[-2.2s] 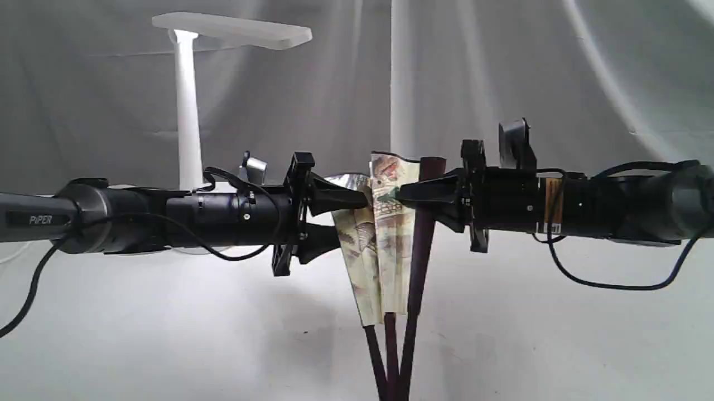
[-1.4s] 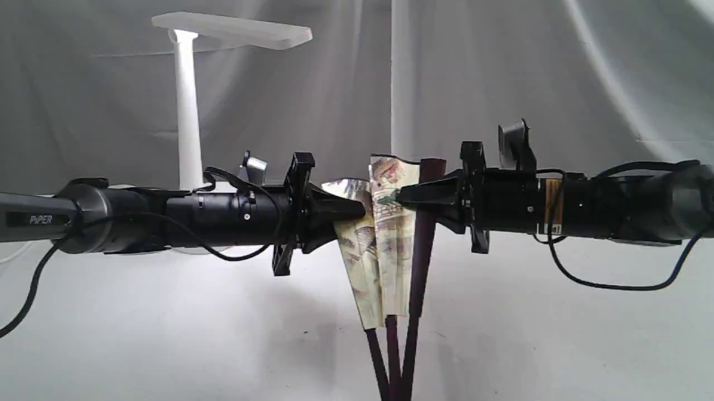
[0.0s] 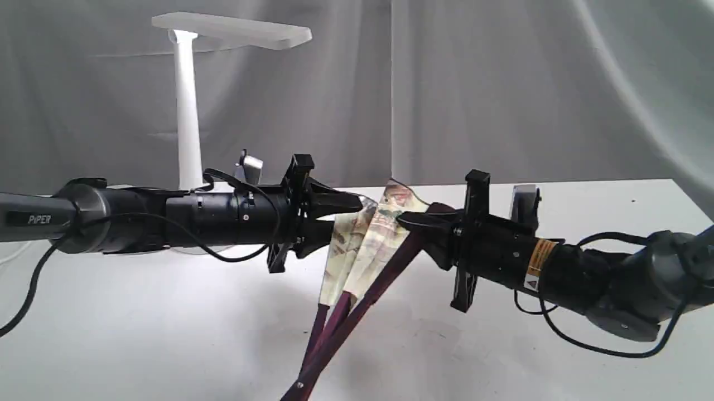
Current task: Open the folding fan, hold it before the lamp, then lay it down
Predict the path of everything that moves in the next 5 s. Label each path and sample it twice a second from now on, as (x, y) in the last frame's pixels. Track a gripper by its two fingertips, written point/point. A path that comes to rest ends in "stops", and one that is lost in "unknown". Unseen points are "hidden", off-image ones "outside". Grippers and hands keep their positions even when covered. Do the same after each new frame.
painted folding fan: (364, 265) (359, 262) (352, 261) (345, 264) (342, 267) (344, 267) (344, 266) (345, 262) (356, 253) (370, 248) (386, 243)
robot's left gripper: (353, 228)/(363, 200) (358, 228)/(367, 200) (358, 228)/(367, 200) (362, 215)/(363, 213) (363, 215)/(363, 214) (365, 215)/(365, 214) (361, 216)/(361, 215) (361, 216)/(361, 215) (337, 202)/(337, 201) (327, 199)/(327, 197) (325, 198)/(325, 196)
robot's right gripper: (400, 216)/(400, 219) (392, 222)/(392, 225) (383, 210)/(383, 213) (378, 212)/(378, 215) (377, 204)/(378, 224) (388, 198)/(390, 240) (391, 206)/(393, 238) (391, 215)/(391, 220) (415, 209)/(415, 214) (441, 206)/(441, 210) (459, 201)/(459, 206)

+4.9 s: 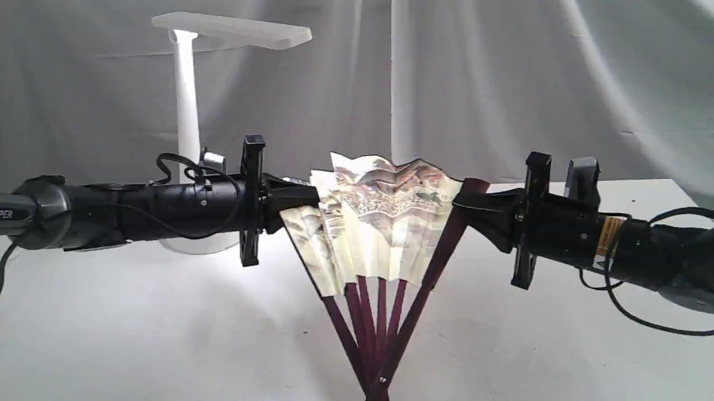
painted folding fan: (379, 244) (411, 238) (409, 234) (422, 232) (427, 230) (428, 228) (432, 214) (434, 198) (427, 193) (427, 194) (425, 187)
robot's left gripper: (325, 198)/(325, 196) (326, 197)/(326, 196) (312, 193)/(312, 192) (314, 194)/(314, 193) (315, 204)/(315, 203) (315, 208)/(315, 207) (301, 204)/(301, 203) (285, 198)/(285, 197) (266, 197)/(266, 196) (256, 197)/(256, 196) (249, 187)/(249, 186)
robot's right gripper: (455, 202)/(455, 207) (492, 193)/(492, 197) (500, 181)/(500, 185) (519, 175)/(518, 180) (524, 178)/(523, 183) (530, 177)/(529, 182) (540, 168)/(539, 172) (576, 163)/(575, 167) (578, 164)/(577, 168) (599, 182)/(598, 186) (607, 181)/(606, 186)

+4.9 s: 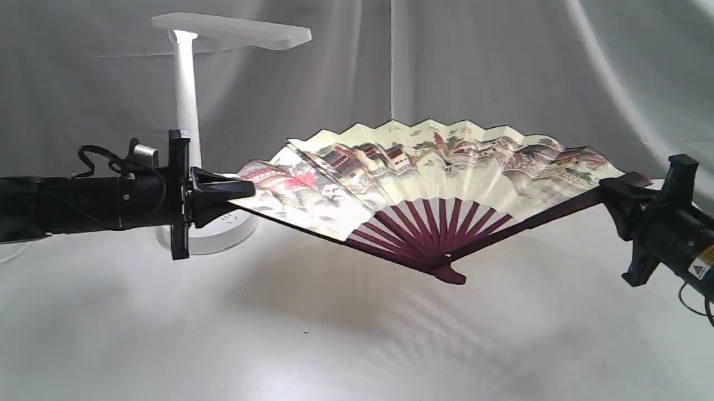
painted folding fan: (427, 187) (414, 184) (402, 181) (392, 171) (390, 144) (387, 118) (382, 111) (368, 115) (357, 117) (353, 126) (350, 143)
robot's left gripper: (253, 193)/(253, 192) (229, 187)/(229, 186) (207, 206)/(207, 204) (199, 192)/(199, 191) (190, 175)/(190, 173) (177, 133)/(177, 131) (175, 131)/(175, 129) (160, 128)/(160, 126) (126, 155)/(125, 154) (124, 154)/(124, 152) (128, 183)/(128, 181)
robot's right gripper: (607, 182)/(606, 186) (608, 178)/(606, 183) (603, 179)/(601, 183) (600, 177)/(598, 182) (612, 137)/(609, 142) (615, 125)/(613, 130) (623, 102)/(620, 108) (623, 97)/(620, 102) (601, 102)/(599, 108) (601, 102)/(599, 108) (592, 121)/(591, 126)

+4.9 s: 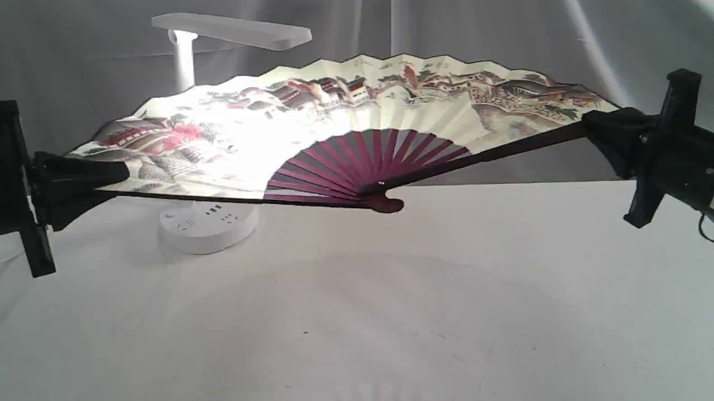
painted folding fan: (349, 134) (352, 181) (357, 237) (359, 267) (353, 276) (343, 292) stops
robot's left gripper: (127, 173)/(127, 171) (144, 242)/(144, 240) (155, 282)/(155, 281) (162, 315)/(162, 313) (158, 317)/(158, 309) (157, 334)/(157, 289) (95, 304)/(102, 265) (81, 262)/(82, 261) (49, 276)/(49, 276) (52, 284)/(52, 284) (89, 246)/(89, 246)
robot's right gripper: (593, 116)/(592, 121) (594, 154)/(593, 159) (579, 230)/(578, 234) (574, 248)/(574, 253) (591, 239)/(589, 254) (591, 223)/(588, 271) (583, 224)/(589, 268) (579, 199)/(611, 214) (588, 168)/(618, 165) (630, 227)/(630, 227) (616, 266)/(616, 266)

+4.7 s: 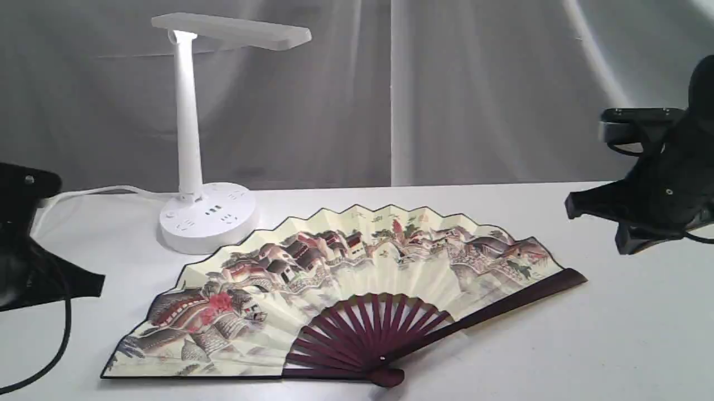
robot's left gripper: (21, 266)/(21, 266) (140, 225)/(140, 225) (272, 273)/(272, 273) (37, 263)/(37, 263) outside (248, 309)/(248, 309) outside outside (6, 368)/(6, 368) outside outside
robot's right gripper: (624, 246)/(624, 246) (608, 266)/(608, 266) (585, 254)/(585, 254) (574, 251)/(574, 251) stops

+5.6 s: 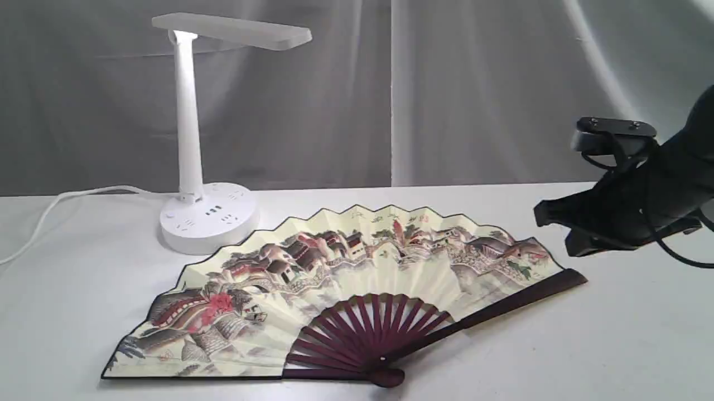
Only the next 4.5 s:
robot's right gripper: (572, 249)/(572, 249) (606, 204)/(606, 204) (679, 198)/(679, 198) outside outside outside outside outside outside outside

